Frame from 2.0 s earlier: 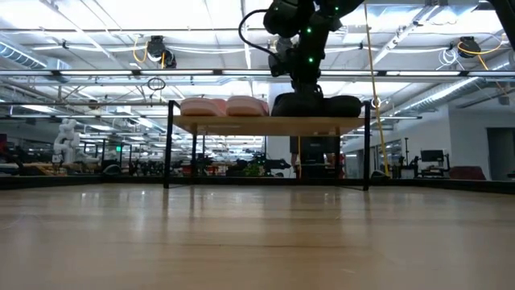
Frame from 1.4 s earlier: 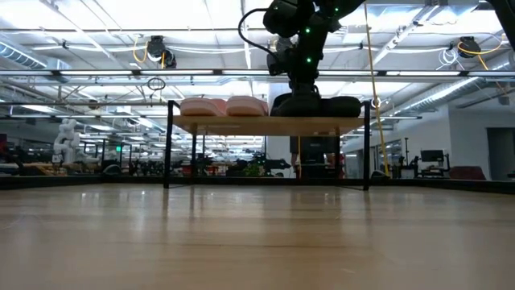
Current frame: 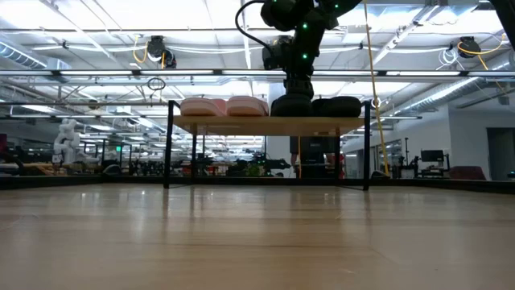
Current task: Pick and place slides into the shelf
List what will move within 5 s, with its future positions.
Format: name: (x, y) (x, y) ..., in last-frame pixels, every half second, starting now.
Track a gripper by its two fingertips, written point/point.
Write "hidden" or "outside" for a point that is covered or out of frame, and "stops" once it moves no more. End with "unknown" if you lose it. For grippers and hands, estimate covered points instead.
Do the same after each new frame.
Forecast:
robot's left gripper: outside outside outside outside outside outside outside outside (83, 9)/(77, 1) (88, 29)/(83, 23) (91, 44)/(86, 38)
robot's right gripper: (290, 99)/(289, 91) (294, 98)/(293, 90) (292, 100)/(291, 93) (292, 101)/(291, 94) (291, 94)/(290, 85) (313, 21)/(317, 17) outside outside (433, 3)/(420, 24) (449, 8)/(431, 29) (460, 7)/(438, 29)

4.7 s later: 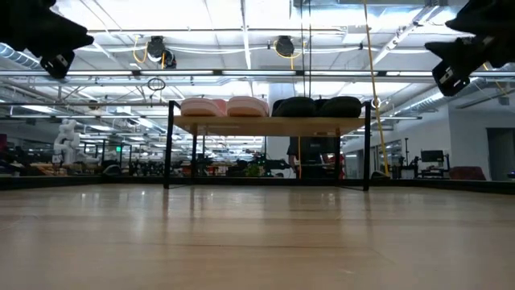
robot's left gripper: (90, 37)/(85, 31) (86, 44)/(79, 37) (89, 56)/(82, 50) (119, 75)/(115, 71) (128, 88)/(125, 85) (135, 87)/(133, 83) stops
robot's right gripper: (447, 21)/(430, 41) (462, 11)/(439, 33) (435, 48)/(420, 64) (402, 81)/(396, 91) (394, 100)/(390, 108) (391, 103)/(388, 112) (387, 84)/(384, 93) (387, 84)/(384, 93) (392, 62)/(388, 73) stops

